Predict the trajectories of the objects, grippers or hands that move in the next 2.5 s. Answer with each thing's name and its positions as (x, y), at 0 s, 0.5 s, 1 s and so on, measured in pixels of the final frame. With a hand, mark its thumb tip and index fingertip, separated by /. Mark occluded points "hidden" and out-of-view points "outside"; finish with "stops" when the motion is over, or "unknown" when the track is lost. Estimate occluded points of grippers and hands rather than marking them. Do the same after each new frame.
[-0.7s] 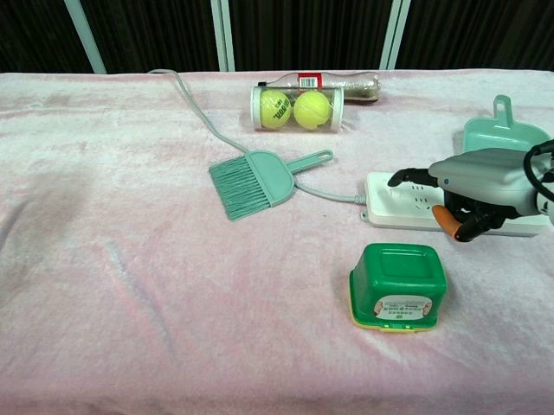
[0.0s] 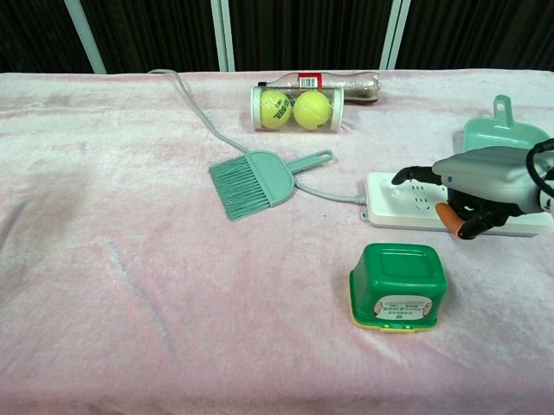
five-fingered robot hand: (439, 206)/(395, 182) (441, 212)/(397, 189) (442, 218)/(397, 191) (444, 213)/(399, 186) (446, 182)/(403, 160) outside

